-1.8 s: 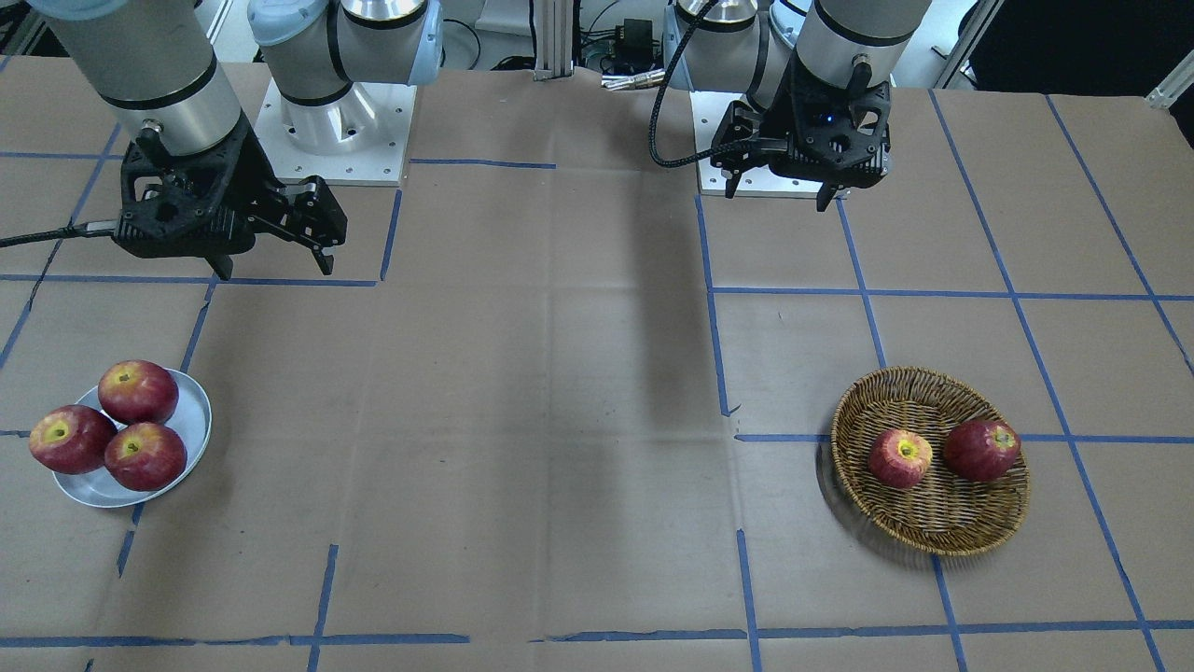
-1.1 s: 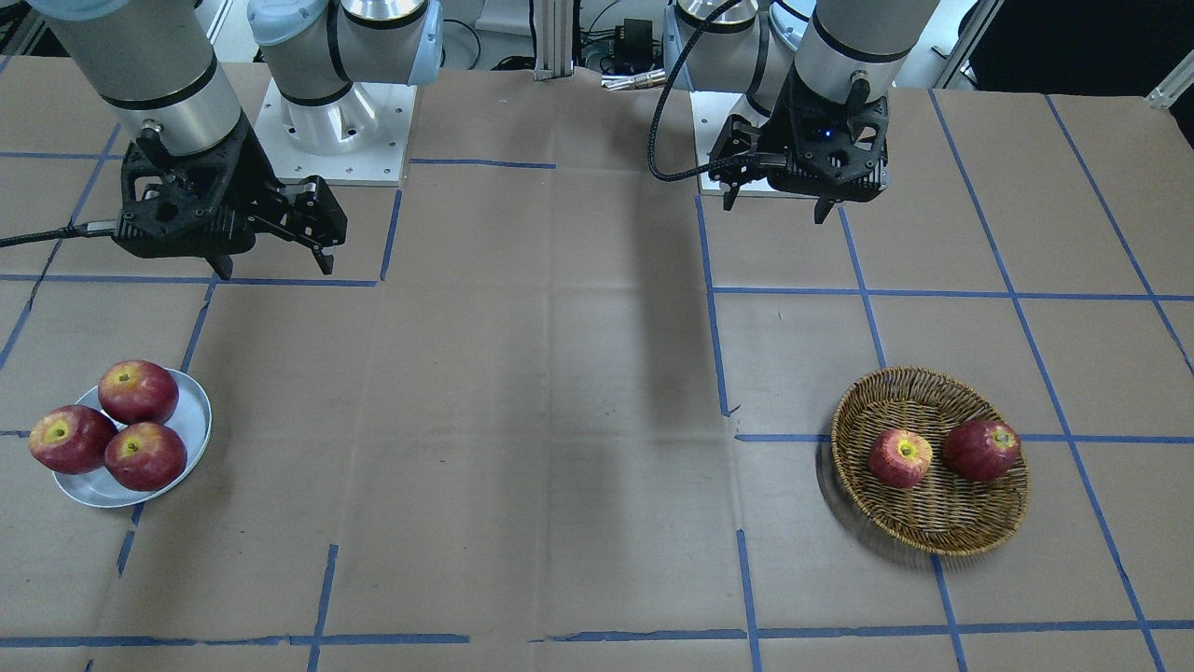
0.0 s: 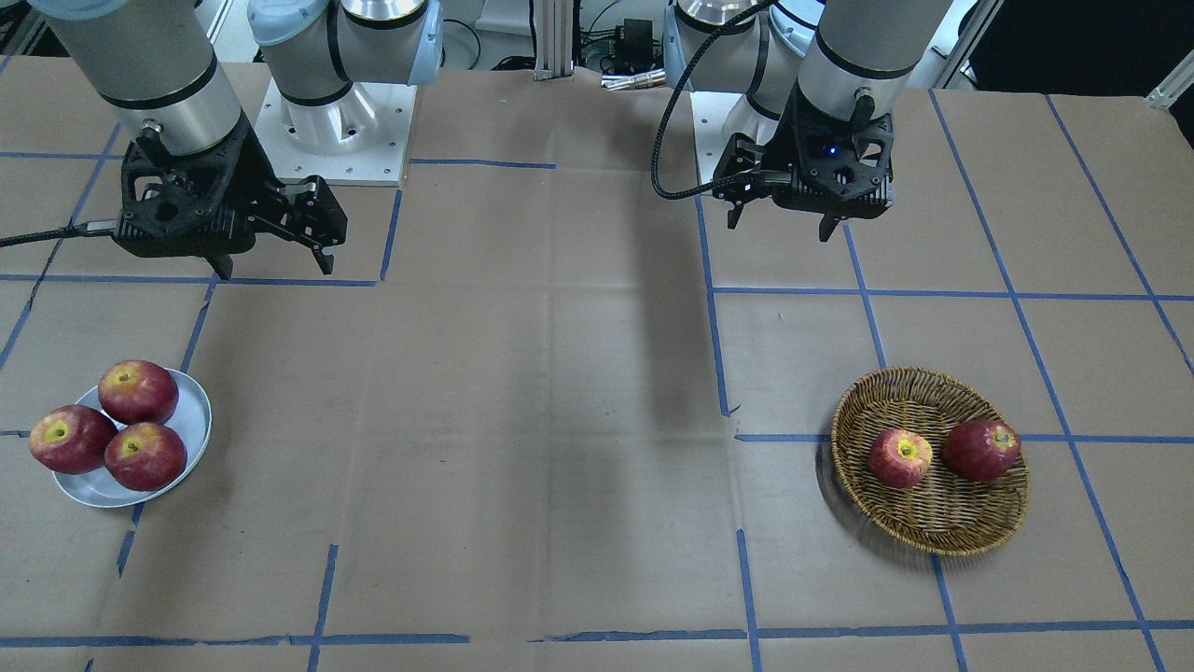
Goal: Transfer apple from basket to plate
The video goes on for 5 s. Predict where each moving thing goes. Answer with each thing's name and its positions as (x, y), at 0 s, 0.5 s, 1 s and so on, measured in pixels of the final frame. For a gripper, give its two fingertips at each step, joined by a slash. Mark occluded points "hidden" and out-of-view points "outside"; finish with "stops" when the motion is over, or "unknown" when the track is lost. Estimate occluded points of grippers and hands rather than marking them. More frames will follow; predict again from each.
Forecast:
red-yellow apple: (901, 457) (901, 457) (901, 457) (901, 457) (901, 457) (901, 457) (888, 454) (826, 435) (756, 423) (661, 427) (566, 430)
robot's left gripper: (818, 234)/(736, 223) (842, 254)/(761, 242) (899, 324)/(822, 309) (928, 413)/(856, 397) (930, 443)/(861, 423) (933, 454)/(867, 436) (919, 454)/(879, 444) (855, 422)/(812, 415) (676, 394)/(637, 390) (590, 411)/(553, 406) (572, 424)/(532, 418)

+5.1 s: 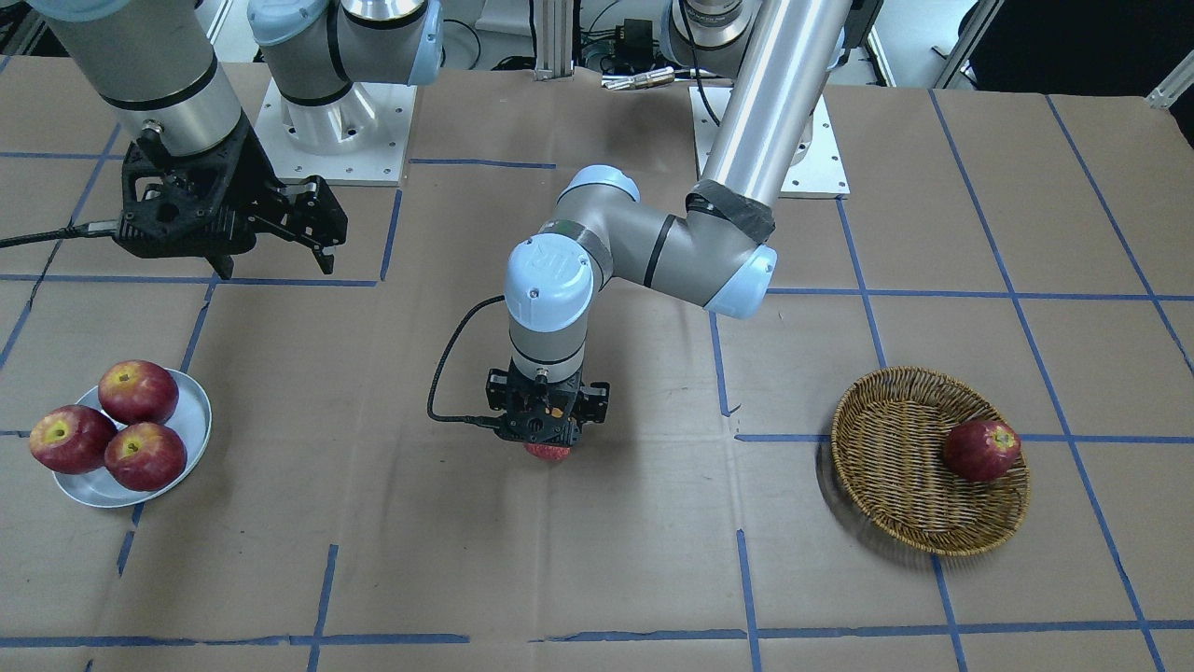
red-yellow apple: (547, 431) (547, 431) (547, 431) (547, 431) (547, 431) (547, 431) (547, 431) (547, 431) (533, 430) (482, 424) (425, 417)
robot's left gripper: (577, 422)/(527, 415) (614, 398)/(544, 388) (727, 298)/(647, 289) (770, 205)/(685, 196) (779, 210)/(697, 203) (791, 211)/(711, 207) (800, 212)/(719, 208) stops
robot's right gripper: (329, 270)/(237, 274) (328, 270)/(236, 274) (328, 270)/(236, 274) (336, 269)/(242, 271) (400, 290)/(309, 293) (523, 347)/(442, 349) (582, 409)/(510, 409) (585, 431)/(518, 431) (574, 431)/(519, 431) (559, 436)/(515, 436) (433, 407)/(383, 405)

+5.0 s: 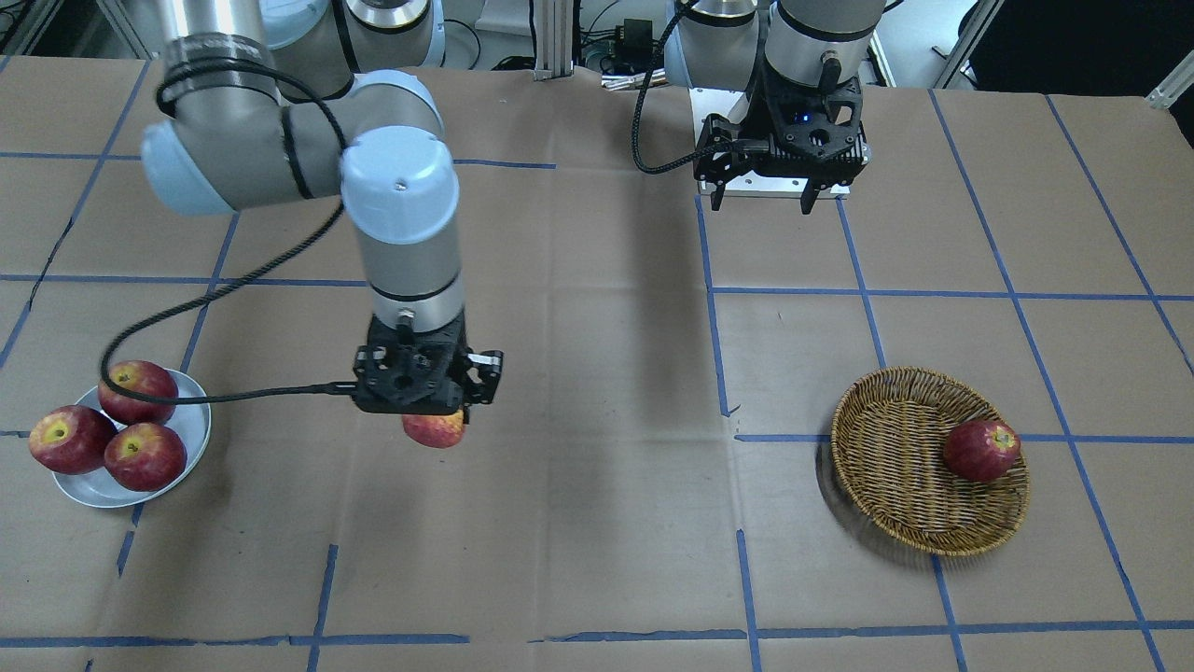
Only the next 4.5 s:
red-yellow apple: (435, 418) (294, 400) (154, 382) (87, 379) (89, 390) (91, 401) stops
robot's right gripper: (445, 411)/(395, 409) (268, 376)/(213, 378) (138, 373)/(81, 380) (115, 390)/(62, 401) (115, 404)/(64, 415) (121, 405)/(63, 418) (114, 393)/(28, 410) (117, 341)/(21, 353) (236, 269)/(141, 270) (328, 253)/(235, 254)

